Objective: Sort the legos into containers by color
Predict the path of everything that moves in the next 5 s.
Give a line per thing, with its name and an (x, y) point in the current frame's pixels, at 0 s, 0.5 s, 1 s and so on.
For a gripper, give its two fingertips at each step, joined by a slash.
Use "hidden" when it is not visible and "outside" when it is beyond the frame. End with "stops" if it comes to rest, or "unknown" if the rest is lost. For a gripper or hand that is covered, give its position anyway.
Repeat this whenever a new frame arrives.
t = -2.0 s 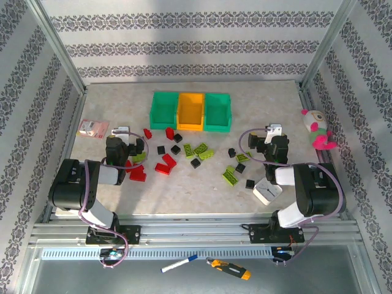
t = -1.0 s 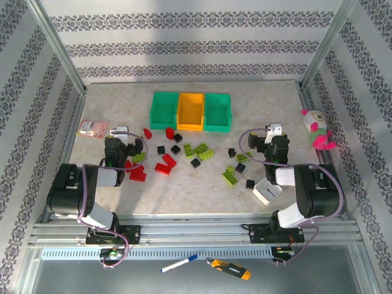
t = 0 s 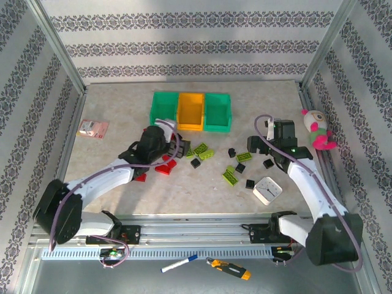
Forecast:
black square lego brick: (268, 164) (268, 164) (267, 163) (265, 162) (255, 145) hidden (213, 115) hidden hidden hidden hidden
robot's left gripper: (167, 133)/(187, 141) (205, 139)/(219, 156) (210, 143)/(222, 160) (210, 142)/(222, 160) (201, 141)/(216, 157) (193, 138)/(210, 153) (165, 139)/(188, 140) (133, 142)/(152, 132) (139, 133)/(150, 127) (143, 138)/(152, 133) (144, 137)/(148, 136)
robot's right gripper: (252, 142)/(274, 142) (258, 159)/(277, 165) (263, 155)/(272, 163) (263, 158)/(268, 163) (254, 141)/(259, 145) (221, 111)/(227, 114) (211, 102)/(229, 107) (197, 117)/(215, 116) (188, 126)/(205, 120) stops

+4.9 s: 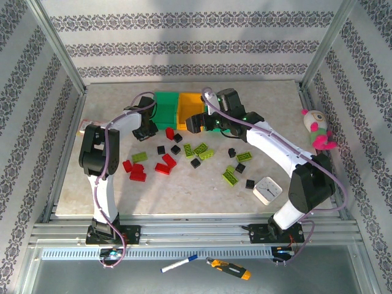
lime green lego brick: (206, 154) (206, 154) (206, 154) (206, 154) (206, 154) (206, 154) hidden hidden hidden (189, 118) hidden
robot's left gripper: (145, 137)/(149, 136) (145, 129)/(149, 127) (159, 113)/(162, 111) (149, 113)/(169, 106) (137, 137)/(158, 131) (144, 141)/(164, 144) (154, 145)/(171, 154) (154, 146)/(171, 156) (147, 148)/(165, 157) (134, 153)/(156, 156) (123, 160)/(145, 157)
robot's right gripper: (187, 123)/(204, 117) (187, 125)/(204, 119) (189, 125)/(206, 120) (189, 127)/(207, 122) (188, 136)/(208, 134) (202, 150)/(218, 158) (203, 152)/(212, 159) (209, 157)/(212, 159) (191, 117)/(194, 118) (184, 111)/(192, 112) (179, 109)/(197, 109)

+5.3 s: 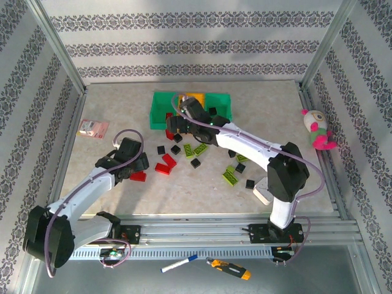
red lego brick: (137, 168) (137, 168) (140, 168) (144, 169) (145, 170) (145, 170) (146, 163) hidden (169, 112) hidden hidden
robot's left gripper: (124, 165)/(142, 161) (132, 168)/(148, 166) (139, 162)/(147, 162) (137, 164)/(150, 164) (141, 167)/(151, 166) (139, 170)/(151, 169) (141, 169)/(150, 168) (146, 135)/(155, 134) (160, 112)/(169, 111) (156, 109)/(173, 108) (150, 120)/(171, 122)
robot's right gripper: (172, 123)/(191, 121) (166, 136)/(186, 133) (169, 140)/(189, 138) (170, 140)/(189, 138) (169, 140)/(189, 138) (169, 140)/(189, 138) (169, 141)/(189, 139) (174, 134)/(195, 132) (183, 130)/(204, 128) (199, 132)/(221, 132) (222, 143)/(242, 151)

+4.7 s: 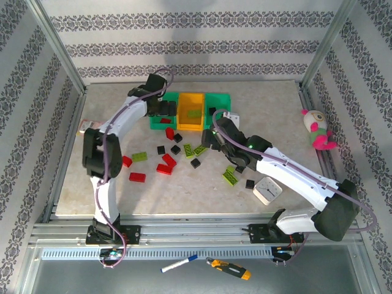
lime green lego brick: hidden hidden (244, 157) hidden hidden hidden hidden (193, 118) hidden (197, 116) (197, 116)
robot's left gripper: (150, 112)/(171, 112) (165, 133)/(182, 141) (189, 144)/(199, 162) (189, 147)/(197, 166) (182, 148)/(193, 167) (171, 147)/(186, 163) (160, 146)/(178, 160) (156, 145)/(175, 158) (172, 132)/(189, 147) (189, 133)/(201, 150) (192, 134)/(203, 151)
robot's right gripper: (208, 135)/(230, 138) (235, 150)/(252, 162) (243, 151)/(255, 164) (237, 150)/(246, 160) (240, 153)/(244, 157) (209, 122)/(214, 123) (186, 110)/(191, 110) (184, 106)/(198, 106) (207, 123)/(225, 124) (228, 148)/(244, 156) (224, 153)/(234, 160)

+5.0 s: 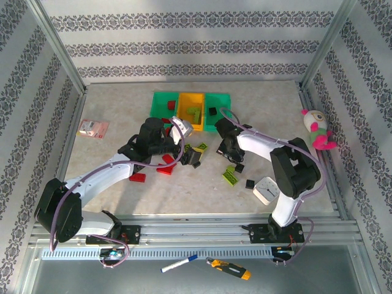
black square lego brick: (230, 155) hidden hidden (216, 118) (216, 118) hidden hidden hidden hidden hidden (216, 118)
lime green lego brick: hidden hidden hidden hidden hidden (139, 157) (139, 157) (140, 158) (140, 158) (153, 143) (174, 118)
robot's left gripper: (192, 134)/(203, 151) (190, 135)/(202, 151) (188, 134)/(201, 149) (184, 133)/(199, 146) (164, 136)/(185, 141) (132, 149)/(154, 145) (131, 153)/(152, 150) (132, 155)/(149, 153) (134, 158)/(146, 155) (139, 135)/(151, 132) (169, 112)/(181, 110)
robot's right gripper: (224, 154)/(234, 160) (226, 153)/(231, 155) (220, 122)/(225, 124) (213, 112)/(224, 114) (221, 120)/(237, 124) (203, 137)/(222, 138) (198, 135)/(216, 135) (199, 134)/(217, 134) (198, 134)/(217, 134) (199, 132)/(218, 132) (207, 130)/(226, 131)

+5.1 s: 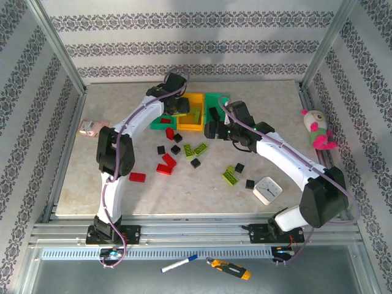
lime green lego brick: (179, 113) (188, 111) (189, 116) stops
black square lego brick: (239, 168) (239, 168) (239, 168) (239, 167) (239, 163) hidden hidden (213, 116) stops
robot's left gripper: (172, 110)/(184, 108) (177, 104)/(195, 103) (172, 112)/(191, 116) (196, 140)/(208, 155) (204, 140)/(214, 157) (202, 142)/(211, 161) (198, 142)/(208, 161) (197, 141)/(207, 161) (200, 145)/(208, 165) (201, 150)/(208, 170) (200, 153)/(206, 173)
robot's right gripper: (208, 129)/(227, 130) (212, 126)/(232, 128) (225, 138)/(243, 145) (233, 160)/(248, 167) (238, 167)/(243, 169) (231, 141)/(236, 144) (218, 112)/(223, 114) (214, 109)/(227, 112) (229, 139)/(245, 145) (228, 165)/(243, 172) (225, 171)/(235, 176)

